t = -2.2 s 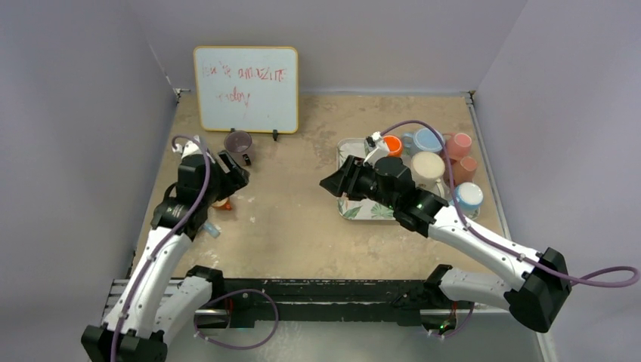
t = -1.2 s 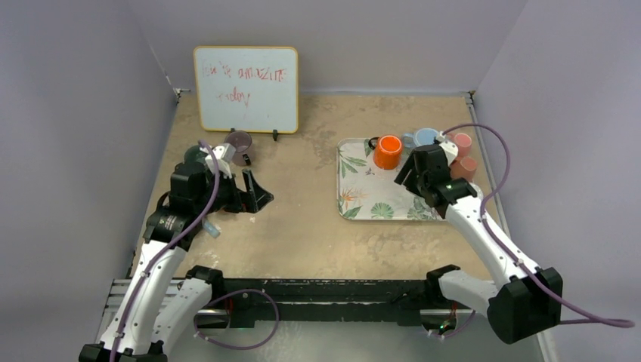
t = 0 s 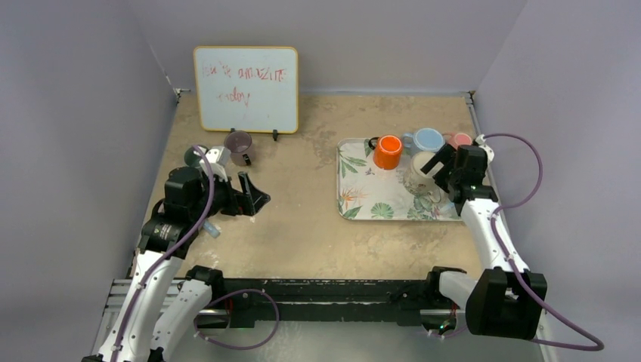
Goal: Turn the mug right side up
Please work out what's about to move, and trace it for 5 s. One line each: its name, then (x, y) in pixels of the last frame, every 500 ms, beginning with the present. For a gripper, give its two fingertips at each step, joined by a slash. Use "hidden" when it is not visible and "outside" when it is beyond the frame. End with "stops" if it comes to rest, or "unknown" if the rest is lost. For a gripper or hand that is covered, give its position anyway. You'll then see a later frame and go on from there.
cream floral mug with green interior: (421, 173) (417, 173) (416, 173) (416, 172) (416, 171) (418, 172) (420, 175) (412, 175) (393, 170) (356, 161) (326, 156)
robot's left gripper: (244, 193)/(269, 196) (244, 193)/(269, 196) (244, 193)/(268, 196) (243, 193)/(268, 196) (243, 193)/(268, 196) (244, 193)/(269, 196) (244, 193)/(269, 196) (244, 193)/(269, 196) (256, 194)/(276, 194) (282, 194)/(290, 187) (288, 188)/(289, 181)
robot's right gripper: (425, 166)/(447, 184) (410, 173)/(432, 185) (417, 182)/(434, 190) (419, 186)/(432, 193) (416, 189)/(427, 192) (420, 189)/(424, 190) (421, 189)/(425, 190) (413, 189)/(417, 191) (392, 186)/(395, 188) (347, 180)/(349, 181) (310, 159)/(312, 161)

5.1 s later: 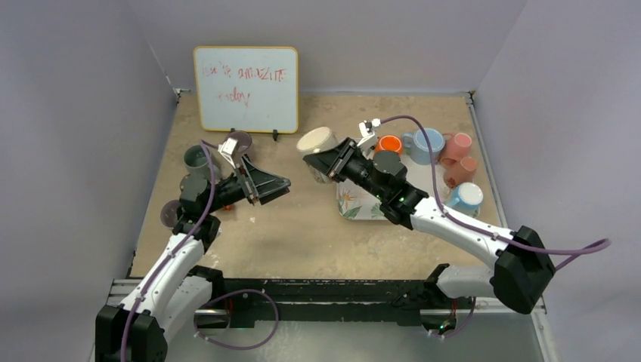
cream floral mug with green interior: (320, 155) (313, 156) (320, 157) (322, 160) (310, 169) (300, 175) (297, 178) (294, 184) (292, 191) stops
robot's left gripper: (288, 187)/(289, 181) (288, 186)/(289, 178) (273, 186)/(286, 178) (254, 186)/(266, 169) (237, 167)/(253, 148) (228, 166)/(247, 147) (226, 169)/(246, 151) (226, 172)/(246, 155) (226, 174)/(247, 156) (227, 174)/(247, 157) (231, 183)/(251, 169)
robot's right gripper: (305, 156)/(307, 157) (301, 163)/(303, 164) (311, 172)/(314, 170) (323, 184)/(324, 181) (314, 194)/(314, 190) (315, 192)/(313, 189) (313, 192)/(311, 190) (312, 196)/(307, 192) (314, 212)/(307, 204) (305, 229)/(300, 217) (296, 211)/(302, 198)

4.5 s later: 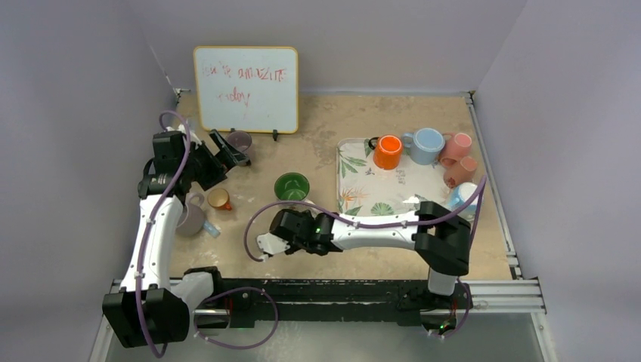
cream floral mug with green interior: (292, 193) (292, 193) (291, 194) (286, 190) (279, 167) (279, 151) stops
robot's left gripper: (227, 174)/(247, 157) (231, 183)/(251, 169) (232, 189)/(253, 176) stops
robot's right gripper: (305, 228)/(300, 216) (296, 212)/(301, 198) (305, 210)/(313, 201) (301, 203)/(303, 200) (293, 176)/(296, 174) (291, 160)/(295, 157) (307, 145)/(317, 140) (345, 141)/(358, 133) (363, 135)/(374, 128) (371, 141)/(380, 135) (374, 146)/(379, 142)

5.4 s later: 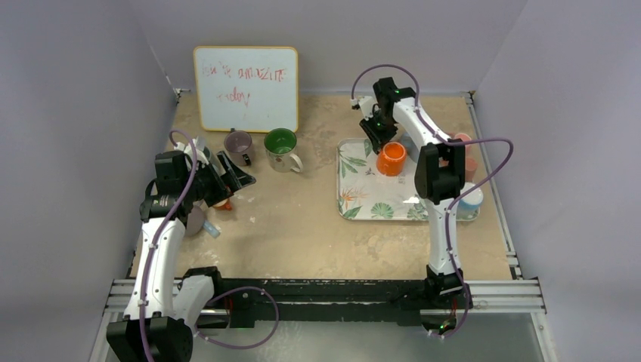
orange mug with black handle: (391, 159) (391, 161) (382, 169) (365, 178) (347, 181) (334, 182) (326, 183) (325, 184) (326, 188) (327, 191) (327, 194)
robot's left gripper: (233, 191)/(254, 179) (233, 191)/(254, 179) (236, 190)/(255, 179) (248, 183)/(261, 173) (272, 173)/(281, 163) (297, 162)/(303, 153) (310, 161)/(315, 155) (315, 163)/(318, 160) (320, 167)/(321, 165) (321, 170)/(323, 168) (321, 174)/(322, 173)
robot's right gripper: (376, 150)/(381, 146) (376, 150)/(378, 149) (368, 156)/(369, 155) (354, 163)/(355, 162) (342, 162)/(343, 162) (332, 161)/(332, 161) (324, 161)/(324, 161) (324, 161)/(324, 160) (322, 165)/(322, 165) stops

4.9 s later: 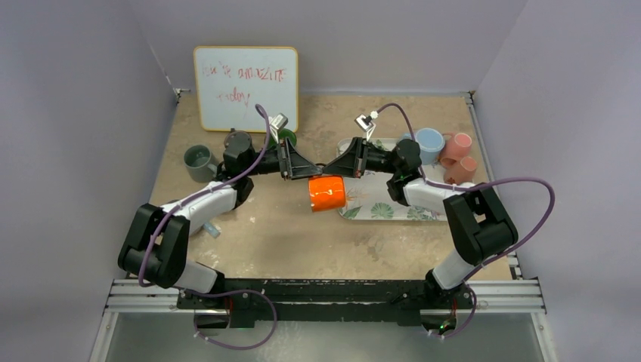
orange mug with black handle: (327, 193) (327, 195) (328, 195) (329, 199) (325, 204) (299, 209) (274, 210) (253, 205) (251, 196) stops
robot's left gripper: (322, 173)/(322, 171) (320, 176)/(321, 176) (322, 177)/(322, 176) (322, 177)/(323, 177) (322, 185)/(323, 185) (304, 188)/(306, 187) (263, 190)/(266, 190) (244, 189)/(247, 189) (248, 177)/(252, 177) (246, 170)/(260, 168) (251, 162)/(277, 160)
robot's right gripper: (323, 168)/(322, 168) (323, 171)/(323, 171) (323, 171)/(323, 171) (323, 173)/(323, 173) (324, 168)/(323, 167) (331, 166)/(334, 161) (340, 172)/(352, 164) (347, 173)/(364, 169) (345, 177)/(363, 175) (352, 177)/(372, 176) (368, 166)/(392, 174)

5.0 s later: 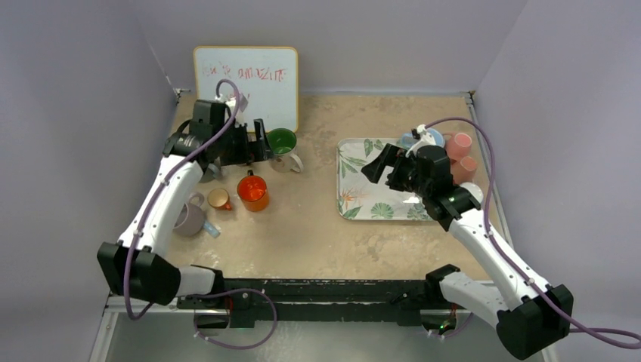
blue and white mug: (466, 199) hidden hidden hidden hidden hidden hidden (419, 186) (400, 182) (373, 164) (344, 154)
robot's left gripper: (248, 159)/(275, 156) (257, 186)/(280, 186) (257, 185)/(280, 187) (257, 185)/(280, 187) (257, 185)/(280, 187) (257, 186)/(280, 188) (256, 186)/(279, 188) (253, 185)/(277, 188) (252, 187)/(277, 188) (282, 179)/(292, 172) (291, 173)/(292, 166)
robot's right gripper: (364, 168)/(387, 174) (406, 169)/(427, 190) (443, 186)/(456, 206) (444, 193)/(455, 210) (447, 197)/(454, 208) (447, 200)/(448, 203) (433, 193)/(435, 196) (409, 192)/(411, 194) (393, 191)/(395, 193) (374, 174)/(375, 175) (339, 168)/(340, 169)

